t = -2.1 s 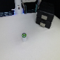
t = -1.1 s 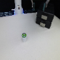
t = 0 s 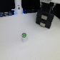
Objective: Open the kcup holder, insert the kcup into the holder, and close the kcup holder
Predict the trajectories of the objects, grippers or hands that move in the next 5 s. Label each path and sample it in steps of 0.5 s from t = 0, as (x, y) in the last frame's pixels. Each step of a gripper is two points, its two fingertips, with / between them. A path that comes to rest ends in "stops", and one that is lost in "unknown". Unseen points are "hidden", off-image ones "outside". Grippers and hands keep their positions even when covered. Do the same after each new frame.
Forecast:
black k-cup holder drawer with silver handle: (46, 13) (46, 13) (46, 13) (46, 13) (46, 13) (46, 14) (45, 16) (44, 18) (44, 20) (43, 23) (43, 23)
robot gripper: (41, 10)/(50, 13) (42, 13)/(50, 16) (42, 16)/(49, 18) (41, 17)/(49, 20) (41, 17)/(47, 19) (41, 18)/(47, 20) (40, 20)/(47, 22) (39, 23)/(46, 26) (38, 26)/(45, 30) (37, 29)/(45, 34) (35, 30)/(45, 36)

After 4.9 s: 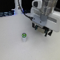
robot gripper: (36, 30)/(45, 36) (34, 28)/(43, 36) (32, 27)/(39, 36) (30, 26)/(35, 37) (28, 26)/(30, 37) (25, 29)/(26, 39) (24, 32)/(24, 42) (24, 34)/(24, 42) (24, 35)/(24, 40) (24, 35)/(24, 39) (26, 31)/(27, 35)

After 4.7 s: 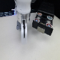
white k-cup with green lid: hidden hidden hidden (36, 17) (41, 12) (44, 11) (45, 13) (45, 14) (44, 16) (43, 18) (43, 19)
robot gripper: (24, 35)/(24, 39) (27, 27)/(28, 32) (31, 20)/(32, 24) (34, 13)/(37, 17) (39, 8)/(43, 12) (42, 8)/(47, 11) (43, 9)/(48, 12) (43, 11)/(48, 14) (42, 12)/(47, 15) (41, 15)/(46, 17) (41, 17)/(46, 20)

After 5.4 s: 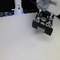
black k-cup holder drawer with silver handle: (43, 23) (43, 23) (43, 23) (43, 23) (43, 23) (43, 23) (43, 23) (43, 23) (44, 22) (44, 19) (45, 16)
robot gripper: (40, 16)/(49, 20) (41, 12)/(50, 16) (38, 13)/(47, 16) (34, 15)/(44, 20) (32, 20)/(42, 27) (33, 26)/(44, 33) (33, 31)/(45, 35) (35, 34)/(46, 35) (38, 32)/(48, 32) (41, 29)/(50, 28) (44, 25)/(51, 24)

